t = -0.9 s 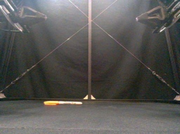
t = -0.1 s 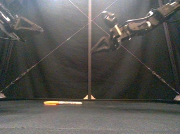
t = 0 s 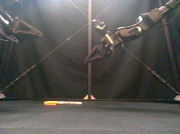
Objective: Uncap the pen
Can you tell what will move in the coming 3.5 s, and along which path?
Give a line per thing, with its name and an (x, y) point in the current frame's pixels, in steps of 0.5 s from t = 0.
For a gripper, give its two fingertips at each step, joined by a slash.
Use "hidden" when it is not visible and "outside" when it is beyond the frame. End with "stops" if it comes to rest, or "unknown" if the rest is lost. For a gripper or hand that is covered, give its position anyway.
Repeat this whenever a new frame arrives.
marker pen with orange cap: (63, 103) (63, 103) (63, 103) (64, 103) (56, 75) (56, 55) (53, 48) (52, 47)
robot's left gripper: (36, 32)/(36, 32) (33, 45)/(29, 42) (37, 50)/(30, 42) (37, 51)/(31, 43) (40, 48)/(36, 39) (40, 46)/(35, 36) stops
robot's right gripper: (87, 55)/(87, 55) (68, 79)/(72, 80) (68, 90)/(73, 90) (73, 95)/(76, 95) (69, 70)/(71, 71) (69, 49)/(70, 51) (66, 45)/(67, 47) (65, 43)/(66, 45)

